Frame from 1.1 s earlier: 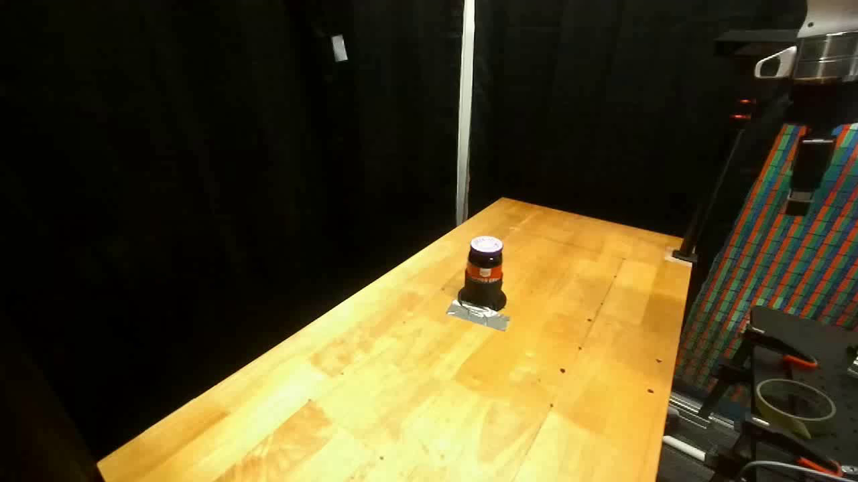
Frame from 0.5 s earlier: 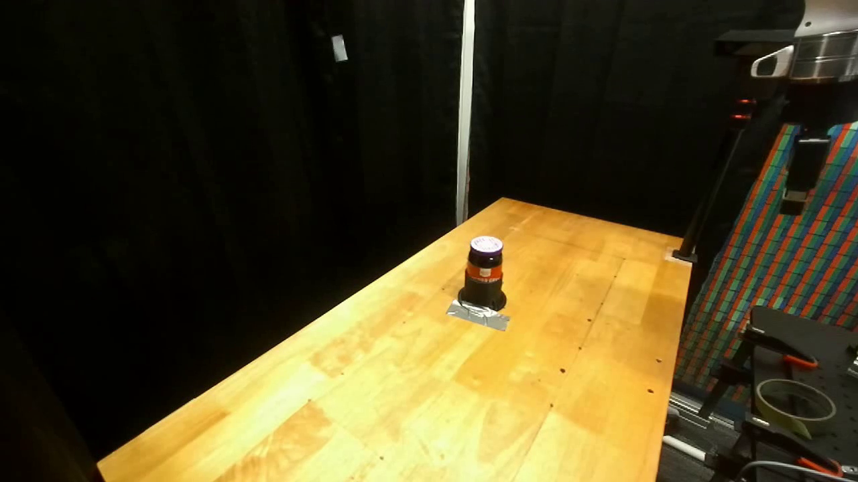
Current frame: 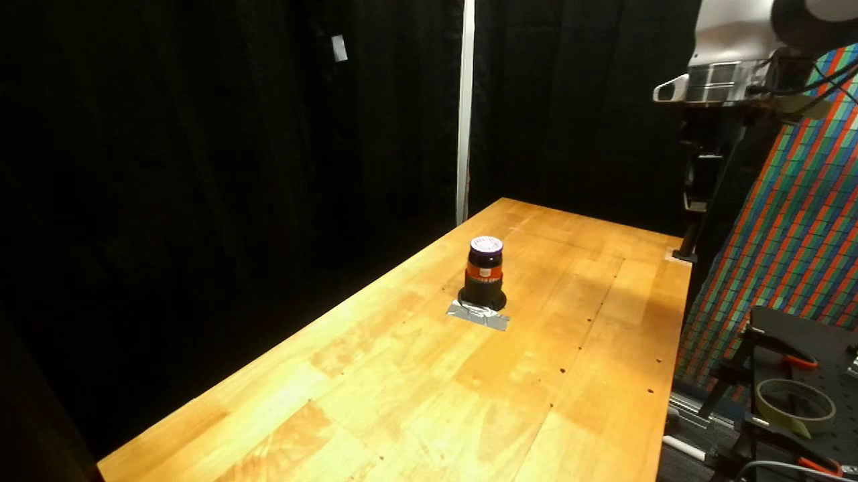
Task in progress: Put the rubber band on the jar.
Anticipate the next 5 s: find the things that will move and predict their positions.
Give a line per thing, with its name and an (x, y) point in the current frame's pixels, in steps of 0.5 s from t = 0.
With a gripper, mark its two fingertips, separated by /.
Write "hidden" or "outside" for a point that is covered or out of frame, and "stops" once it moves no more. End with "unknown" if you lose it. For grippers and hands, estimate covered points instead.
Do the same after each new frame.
thin rubber band: (693, 214) (594, 231) (504, 247) (478, 251) (479, 255) (488, 260) (497, 265) (489, 258) (492, 254) (501, 254) (511, 254)
gripper: (691, 205)/(694, 222) (589, 217)/(586, 228) (510, 231)/(502, 243) (482, 239)/(472, 252) (478, 249)/(468, 261) (500, 253)/(489, 271) (523, 257)/(516, 279) (512, 247)/(505, 267) (515, 254)/(512, 262) (542, 245)/(541, 249) (549, 258)/(548, 263)

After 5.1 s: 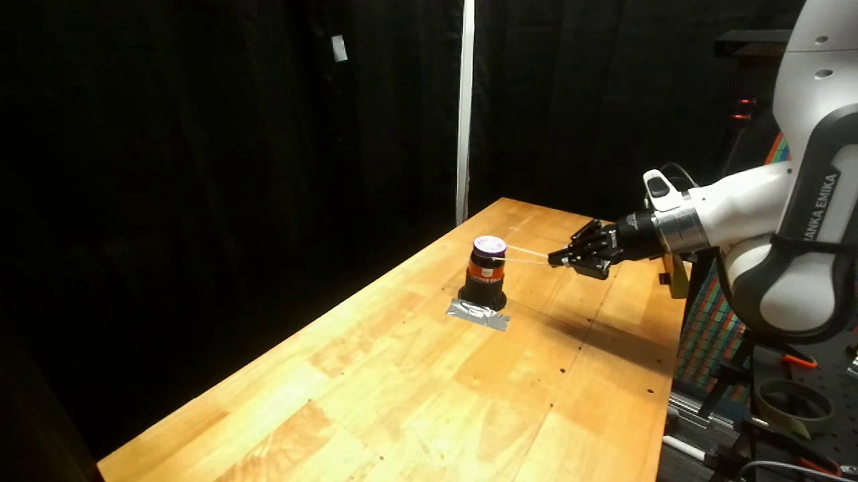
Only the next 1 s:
thin rubber band: (512, 254) (501, 254) (490, 254)
gripper: (549, 260)/(549, 265) (517, 226)/(517, 230) (541, 229)/(538, 248)

